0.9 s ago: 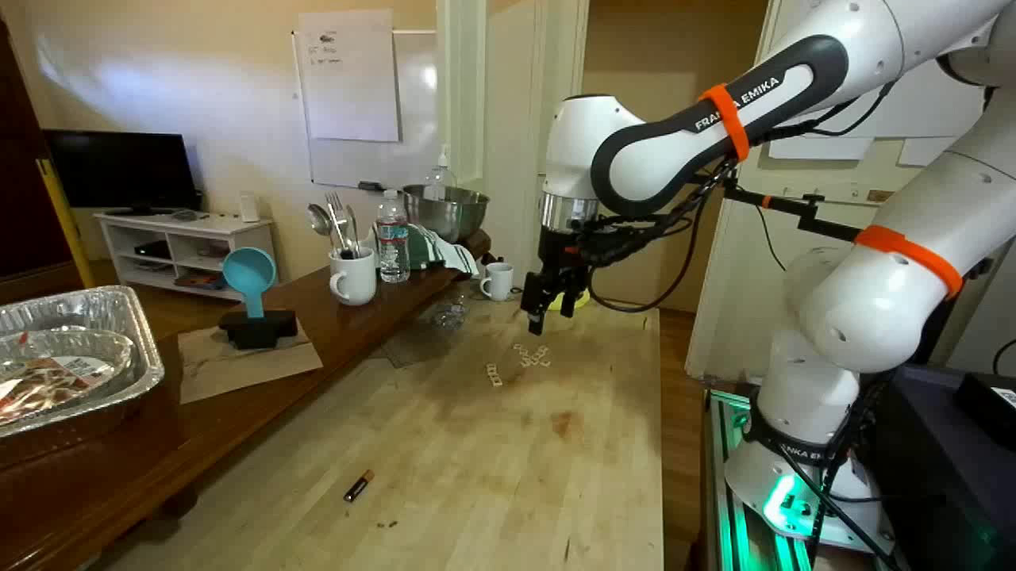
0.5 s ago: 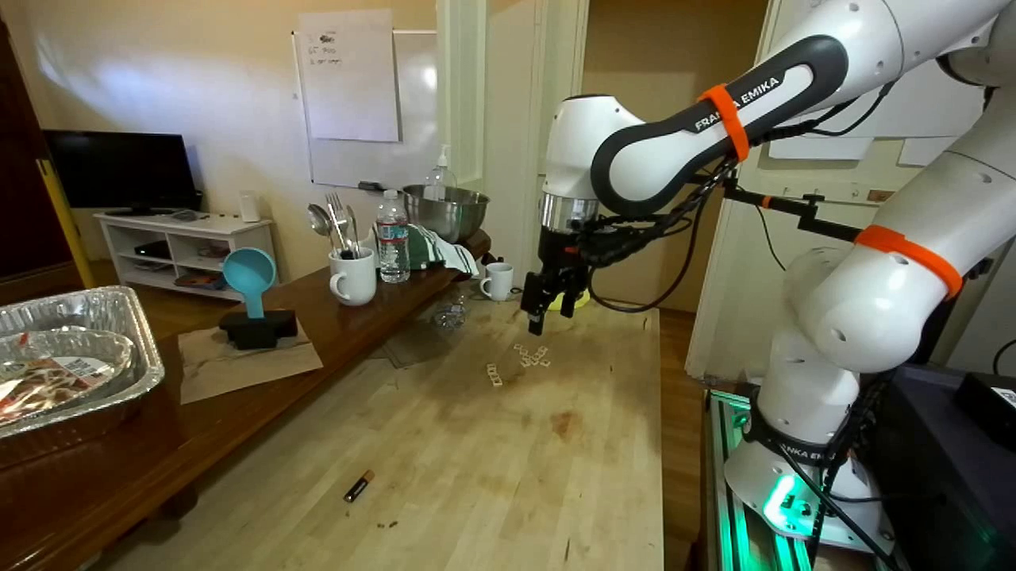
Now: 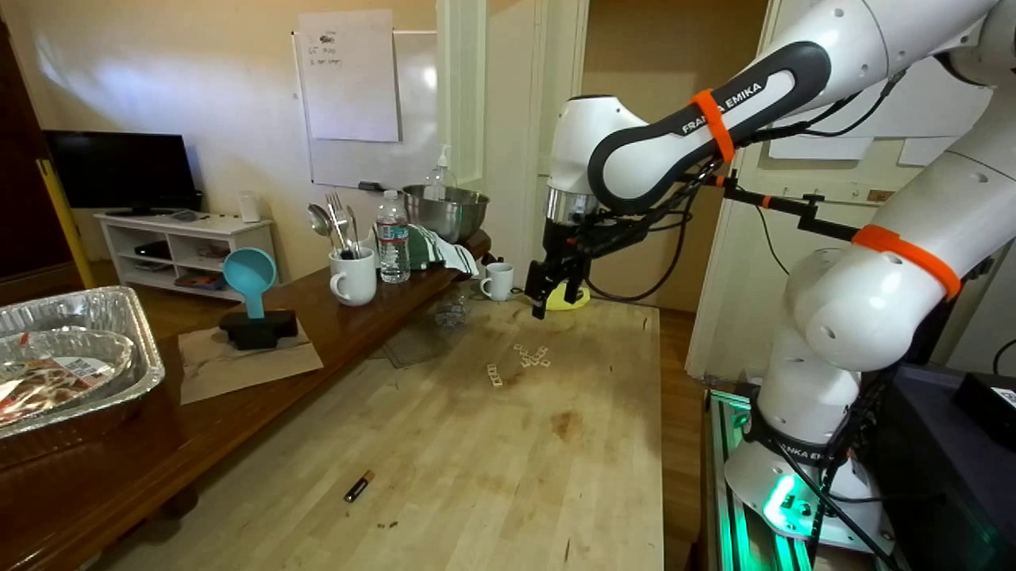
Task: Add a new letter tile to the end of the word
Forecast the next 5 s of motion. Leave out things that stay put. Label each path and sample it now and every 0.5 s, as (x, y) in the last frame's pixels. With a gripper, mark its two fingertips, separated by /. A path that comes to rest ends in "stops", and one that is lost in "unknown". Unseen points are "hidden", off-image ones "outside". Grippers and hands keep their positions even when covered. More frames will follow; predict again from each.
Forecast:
cream letter tile: (518, 347) (518, 347) (518, 347) (518, 347) (518, 347) (518, 347) (518, 347) (515, 351) (508, 357) (499, 360) (495, 360)
gripper: (568, 302)/(540, 317) (561, 301)/(542, 310) (554, 308)/(541, 319) (549, 308)/(536, 320) (534, 326)/(524, 335) (528, 344)/(527, 345) (525, 349)/(525, 349) (519, 349)/(519, 349) (508, 354)/(508, 354) (501, 355)/(501, 355) (496, 356)/(496, 356)

